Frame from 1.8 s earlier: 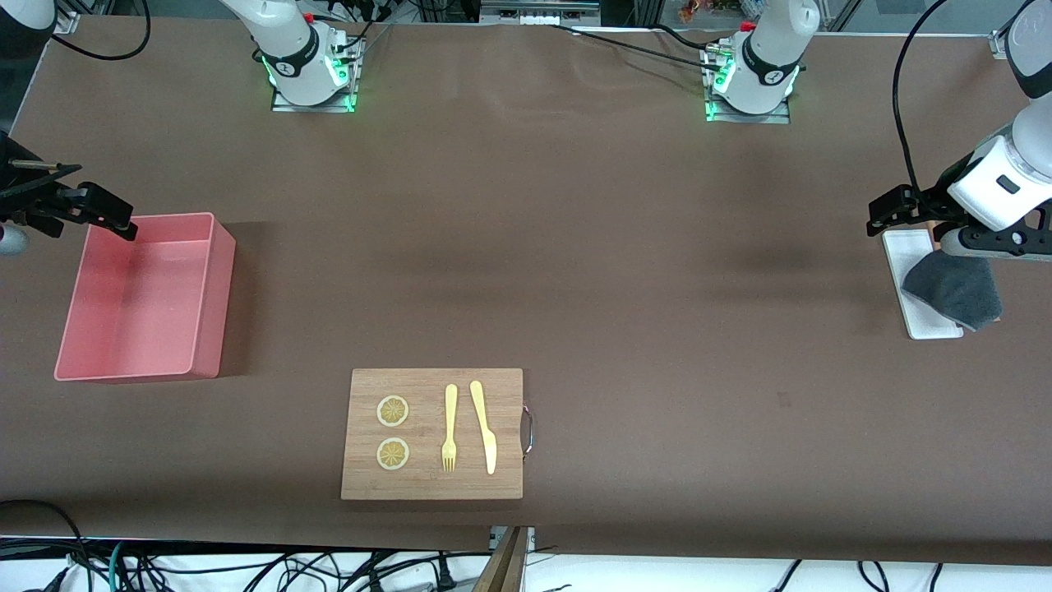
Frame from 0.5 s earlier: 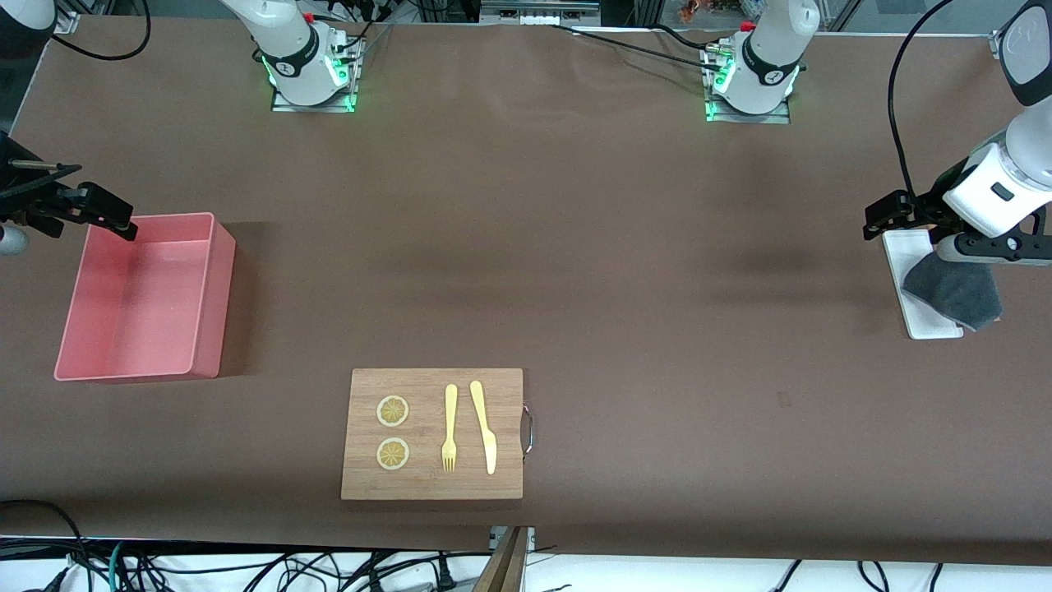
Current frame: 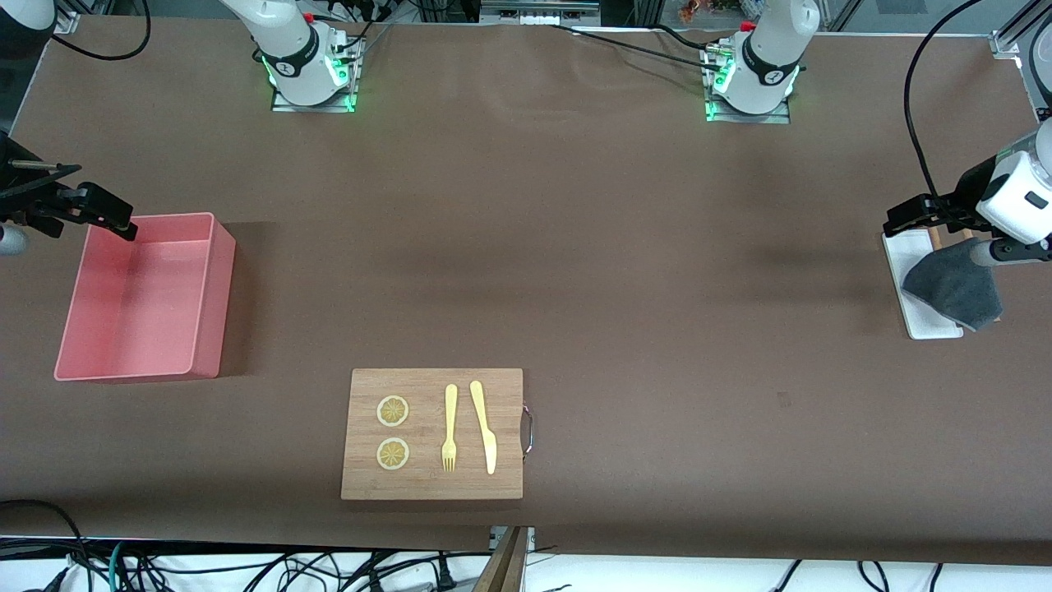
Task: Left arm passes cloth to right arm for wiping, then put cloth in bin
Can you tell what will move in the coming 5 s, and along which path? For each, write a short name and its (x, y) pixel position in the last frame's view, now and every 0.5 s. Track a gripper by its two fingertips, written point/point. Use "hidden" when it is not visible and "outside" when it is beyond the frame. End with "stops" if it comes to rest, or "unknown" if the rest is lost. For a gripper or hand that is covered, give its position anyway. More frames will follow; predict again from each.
dark grey cloth: (953, 288) (953, 288) (953, 288) (953, 288) (953, 288) (953, 288) (953, 288) (953, 288) (952, 286) (945, 290) (895, 303)
robot's left gripper: (888, 231)/(947, 226) (924, 249)/(985, 231) (982, 305)/(1036, 275) (979, 331)/(1011, 302) (964, 329)/(984, 307) (965, 329)/(984, 306) (964, 329)/(981, 306) (963, 327)/(977, 308) (970, 318)/(971, 317) (979, 307)/(980, 306) (932, 264)/(933, 264)
robot's right gripper: (64, 232)/(132, 235) (64, 233)/(132, 236) (64, 234)/(132, 237) (64, 235)/(131, 238) (65, 235)/(132, 238) (65, 235)/(132, 238) (64, 236)/(132, 239) (64, 236)/(132, 239) (70, 238)/(137, 240) (85, 247)/(150, 250) (112, 261)/(173, 263)

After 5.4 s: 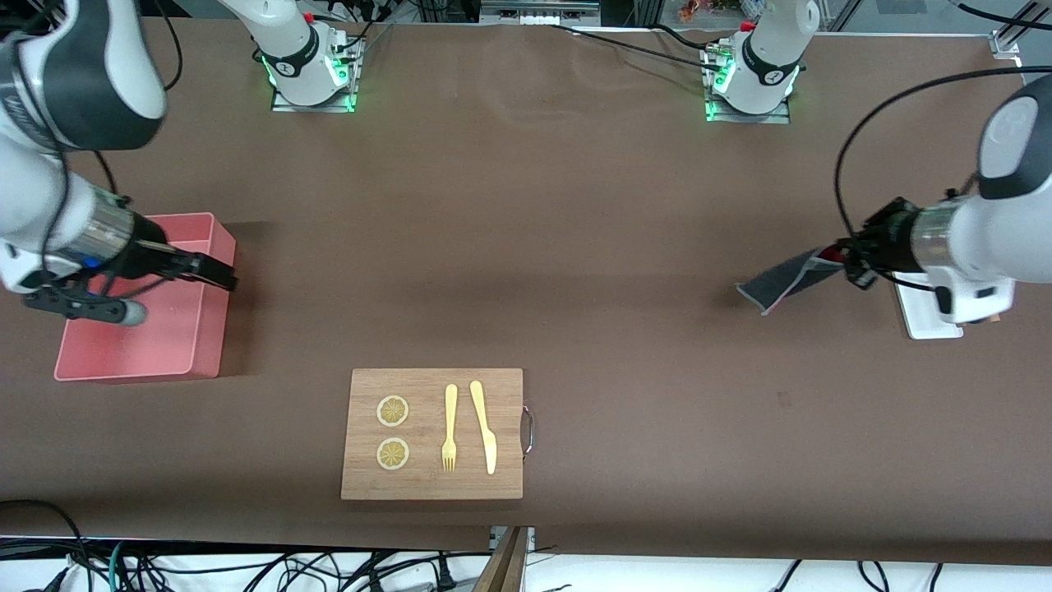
dark grey cloth: (789, 278) (632, 246) (590, 245) (549, 245) (515, 247) (504, 255) (507, 253) (511, 252) (495, 275) (496, 275) (504, 267)
robot's left gripper: (840, 247)/(840, 246) (671, 207)/(671, 206) (572, 208)/(572, 208) (518, 205)/(518, 204) (507, 210)/(508, 209) (505, 213)/(505, 212) (505, 213)/(506, 213) (506, 214)/(507, 214) (503, 226)/(519, 208) (511, 230)/(546, 193) (598, 231)/(642, 197)
robot's right gripper: (176, 275)/(230, 285) (294, 286)/(331, 315) (365, 291)/(387, 331) (422, 285)/(441, 328) (456, 272)/(475, 315) (478, 252)/(497, 294) (497, 250)/(508, 277) (507, 263)/(507, 264) (501, 269)/(501, 270) (495, 266)/(495, 267) (505, 243)/(505, 244)

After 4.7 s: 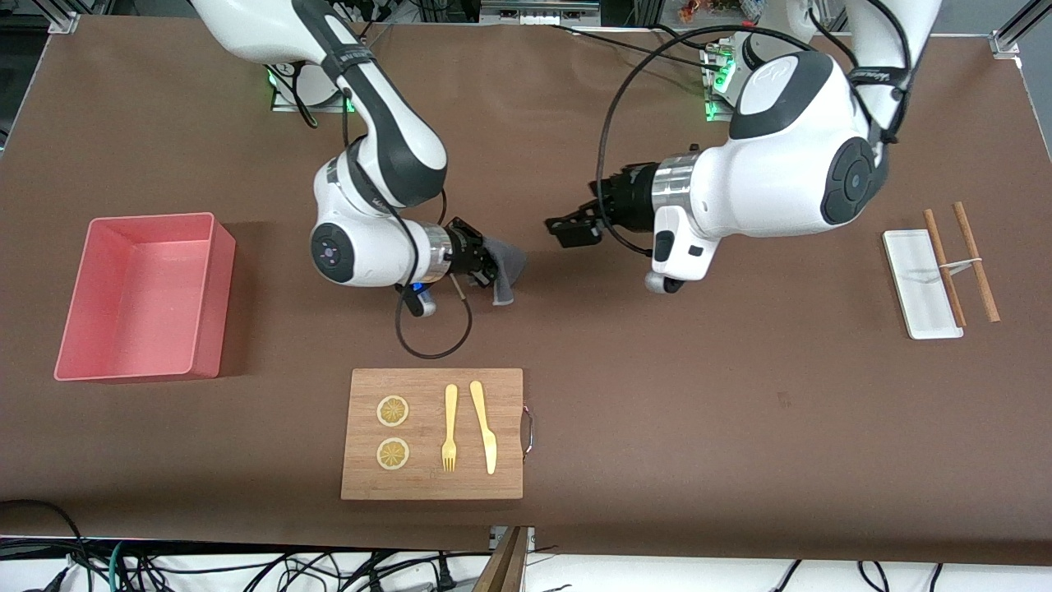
dark grey cloth: (500, 270) (508, 265) (457, 274) (368, 279) (332, 280) (357, 279) (417, 285) (482, 278) (513, 274) (489, 278) (403, 281)
robot's left gripper: (545, 224)/(584, 189) (644, 247)/(689, 212) (748, 285)/(797, 257) (841, 275)/(894, 251) (861, 228)/(920, 220) (866, 210)/(928, 207) (855, 231)/(920, 233) (852, 231)/(918, 234) (865, 221)/(934, 223) (880, 207)/(948, 211) (858, 203)/(926, 210)
robot's right gripper: (497, 253)/(498, 254) (495, 247)/(496, 248) (413, 278)/(413, 279) (309, 285)/(310, 285) (298, 287)/(299, 287) (372, 294)/(373, 295) (436, 292)/(436, 293) (490, 282)/(491, 283) (523, 274)/(524, 275) (459, 288)/(460, 288) (356, 290)/(357, 290)

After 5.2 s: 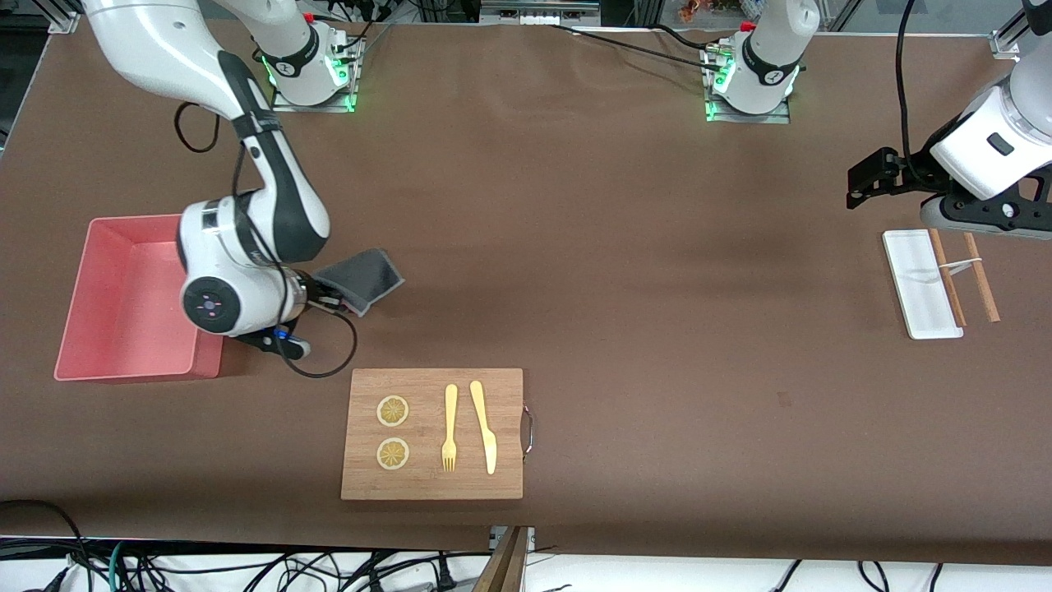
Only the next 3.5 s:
dark grey cloth: (357, 281) (268, 273) (178, 265) (130, 264) (147, 274) (164, 284) stops
robot's left gripper: (851, 202)/(920, 210) (840, 201)/(909, 210) (838, 200)/(906, 210) (837, 201)/(906, 210) (837, 200)/(905, 210) (831, 199)/(900, 210) stops
robot's right gripper: (322, 287)/(323, 287) (225, 253)/(226, 253) (98, 233)/(99, 233) (103, 268)/(104, 268) (118, 287)/(133, 285) (61, 284)/(116, 279) (93, 252)/(153, 251) (52, 220)/(121, 218)

